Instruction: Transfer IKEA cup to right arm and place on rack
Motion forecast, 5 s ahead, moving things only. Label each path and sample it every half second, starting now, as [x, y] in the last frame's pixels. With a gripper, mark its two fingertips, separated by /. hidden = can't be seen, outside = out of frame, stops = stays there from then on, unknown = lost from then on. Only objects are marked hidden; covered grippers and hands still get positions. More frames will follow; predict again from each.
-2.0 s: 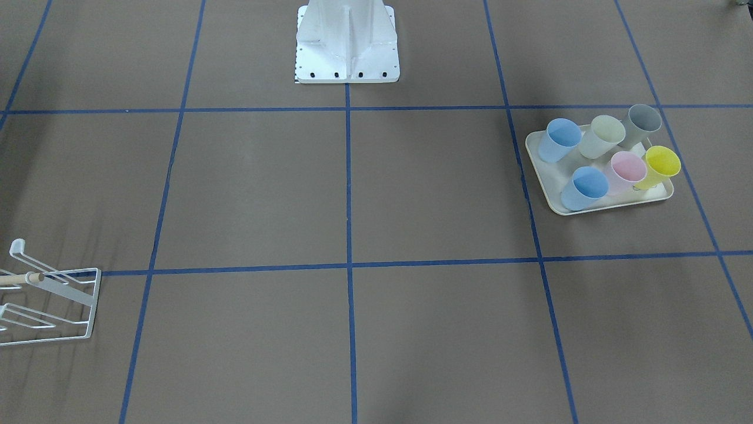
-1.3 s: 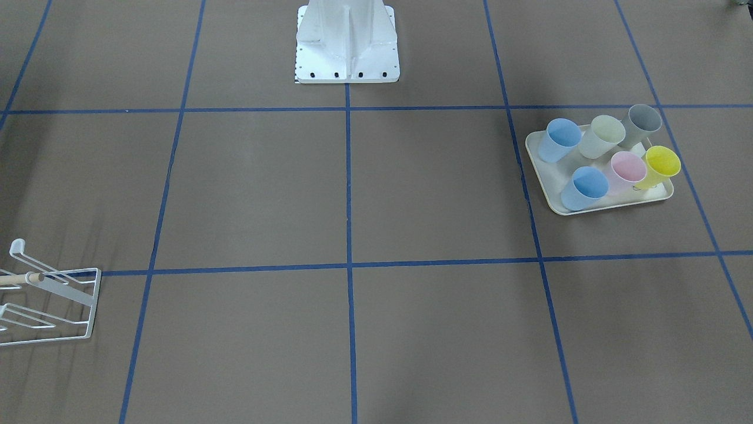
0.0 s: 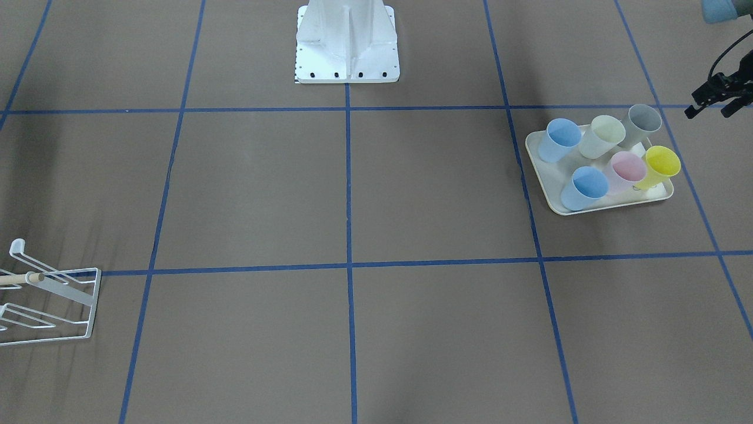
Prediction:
grey plastic cup: [639, 126] [639, 126] [639, 126] [639, 126] [639, 127] [644, 124] [659, 110] [674, 96] [682, 108] [681, 151] [680, 194]
robot's left gripper: [727, 116]/[693, 117] [699, 113]/[666, 113] [681, 115]/[651, 115] [672, 120]/[647, 120] [662, 128]/[650, 127] [655, 123]/[654, 123] [667, 101]/[666, 101] [694, 87]/[694, 87] [730, 97]/[729, 97] outside [716, 178]/[715, 179]
robot's right gripper: outside outside outside outside outside outside outside outside outside [8, 203]/outside [104, 232]/[54, 244]

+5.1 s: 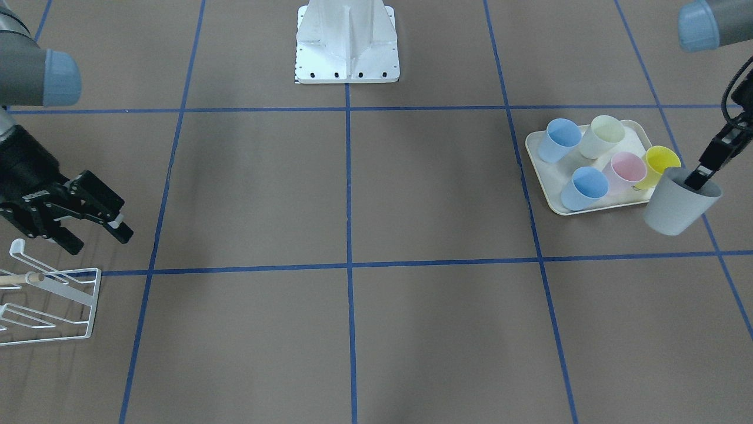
grey plastic cup: [680, 201] [599, 193] [539, 172] [467, 137] [411, 116] [394, 121] [379, 127] [368, 132] [359, 131] [352, 127] [348, 123]
robot's left gripper: [699, 184]/[698, 185] [607, 183]/[607, 183] [519, 160]/[519, 160] [455, 119]/[455, 118] [399, 104]/[399, 104] [392, 115]/[392, 115] [381, 125]/[382, 125] [371, 129]/[371, 129] [366, 132]/[366, 131] [356, 126]/[357, 125] [352, 122]/[352, 121]
robot's right gripper: [124, 236]/[76, 248] [231, 233]/[202, 241] [279, 173]/[258, 190] [300, 131]/[286, 157] [315, 119]/[301, 146] [330, 113]/[314, 139] [339, 114]/[324, 140] [343, 114]/[328, 139] [344, 113]/[330, 139] [348, 114]/[334, 140] [353, 113]/[339, 139]

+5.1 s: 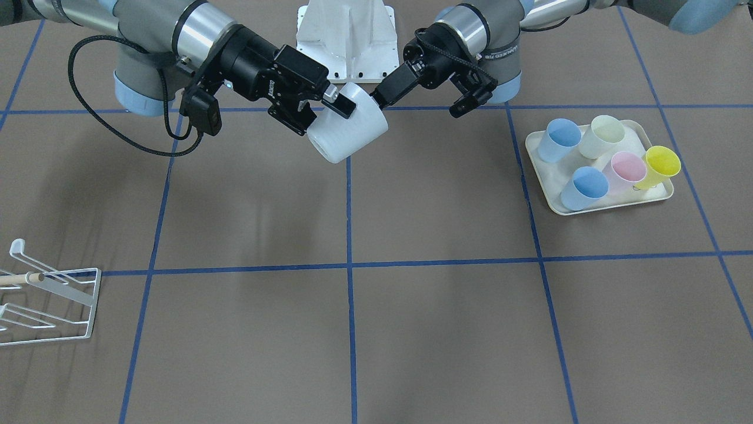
grey plastic cup: [347, 122] [345, 127] [342, 131] [332, 140] [250, 197] [167, 255] [100, 302] hidden hidden hidden hidden
robot's left gripper: [351, 121]/[352, 121] [350, 120]/[350, 120] [351, 122]/[356, 115] [356, 120]/[368, 103] [357, 124]/[364, 103] [367, 138]/[362, 110] [383, 145]/[354, 118] [427, 143]/[386, 129] [451, 140]/[407, 132] stops
robot's right gripper: [353, 114]/[339, 139] [356, 118]/[343, 139] [352, 125]/[342, 144] [338, 137]/[329, 157] [306, 178]/[294, 199] [208, 254]/[188, 271] [74, 319]/[39, 328] outside outside outside outside

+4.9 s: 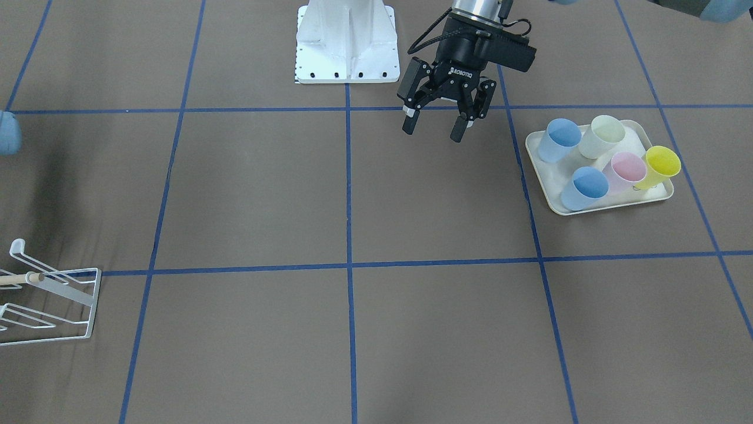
robot's left gripper: [453, 141]/[409, 133] [453, 142]/[409, 134] [453, 142]/[409, 135] [453, 142]/[409, 134] [452, 142]/[408, 135] [452, 141]/[408, 134] [452, 141]/[408, 133] [452, 140]/[408, 132] [476, 139]/[433, 131] [576, 138]/[533, 135] [653, 121]/[611, 121]

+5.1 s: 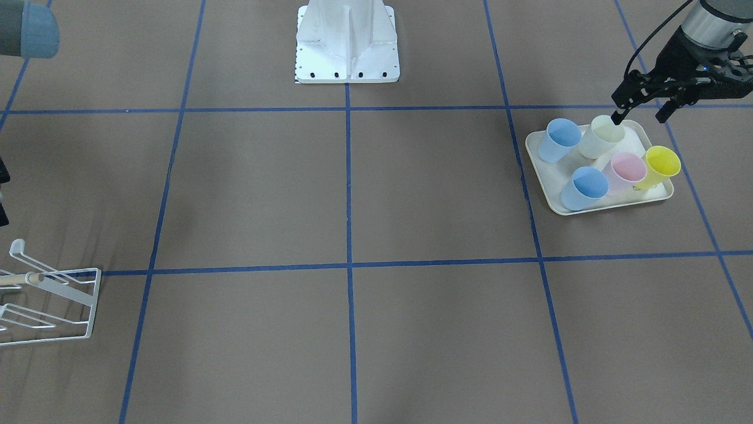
yellow plastic cup: [658, 167] [658, 167] [658, 167] [658, 167] [658, 167] [658, 167] [658, 167] [658, 166] [659, 163] [669, 163] [702, 170]
robot's left gripper: [657, 121]/[615, 122] [660, 125]/[620, 130] [713, 143]/[671, 144] [728, 159]/[689, 158] [725, 169]/[689, 170] [716, 170]/[680, 169] [702, 166]/[667, 164] [692, 164]/[660, 160] [673, 165]/[669, 164] [686, 155]/[685, 155] [720, 146]/[719, 146]
robot's right gripper: outside [76, 211]/[43, 221] [136, 198]/[105, 210] [155, 196]/[124, 208] [158, 197]/[126, 209] [158, 197]/[126, 209] [159, 195]/[127, 208] [159, 195]/[128, 207] stops

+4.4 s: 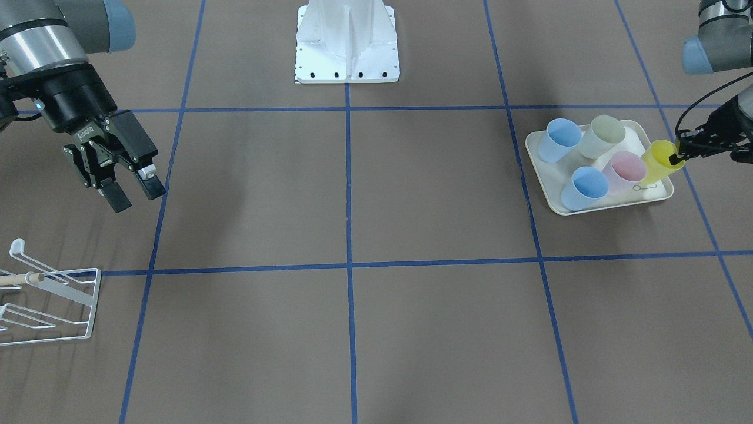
yellow plastic cup: [660, 161] [693, 168] [726, 176] [707, 200] [646, 209] [568, 194] [503, 171] [451, 138] [429, 130] [417, 130] [406, 130]
robot's left gripper: [675, 160]/[674, 160] [714, 146]/[713, 146] [749, 159]/[748, 159] outside [634, 205]/[634, 205] [559, 190]/[559, 190] [491, 166]/[491, 166] [438, 136]/[439, 135] [418, 132]/[419, 132] [409, 133]/[410, 133] [400, 132]/[401, 131]
robot's right gripper: [160, 197]/[128, 209] [163, 197]/[131, 209] [169, 196]/[136, 208] [183, 191]/[153, 204] [218, 181]/[195, 197] [291, 151]/[271, 169] [349, 128]/[328, 149] [374, 121]/[358, 141] [383, 118]/[367, 136] [387, 122]/[371, 139] [390, 125]/[373, 142]

